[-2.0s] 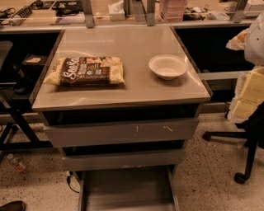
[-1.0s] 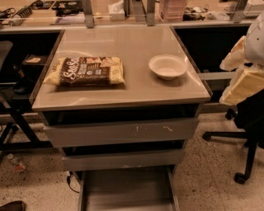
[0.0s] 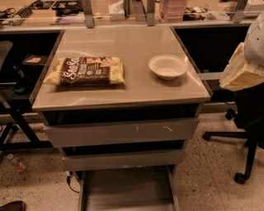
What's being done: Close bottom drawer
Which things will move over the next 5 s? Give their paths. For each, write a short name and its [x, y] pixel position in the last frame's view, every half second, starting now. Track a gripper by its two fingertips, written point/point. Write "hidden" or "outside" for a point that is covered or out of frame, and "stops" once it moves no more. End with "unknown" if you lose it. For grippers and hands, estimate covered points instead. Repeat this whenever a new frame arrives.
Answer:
robot gripper with yellow fingers: [220, 82]/[221, 86] [224, 102]/[226, 107] [228, 143]/[229, 148] [226, 152]/[228, 157] [220, 175]/[222, 181] [214, 195]/[216, 201] outside outside outside outside outside

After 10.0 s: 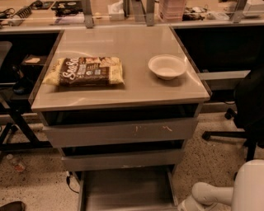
grey drawer: [127, 192] [126, 187] [126, 187] [126, 187] [126, 185] [126, 183] [126, 180] [126, 177] [125, 175] [125, 172] [125, 171]
robot gripper with yellow fingers: outside [170, 209]/[170, 209] [169, 208]/[169, 209] [167, 206]/[168, 209] [166, 202]/[167, 205] [165, 197]/[167, 200] [164, 191]/[165, 194] [162, 187]/[163, 191] [160, 185]/[162, 188] [158, 180]/[159, 183] [156, 177]/[158, 180]

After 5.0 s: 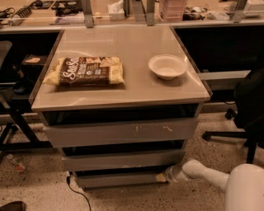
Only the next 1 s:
robot gripper with yellow fingers: [156, 177]/[158, 180] [169, 180]/[169, 183] [181, 183]/[181, 186]

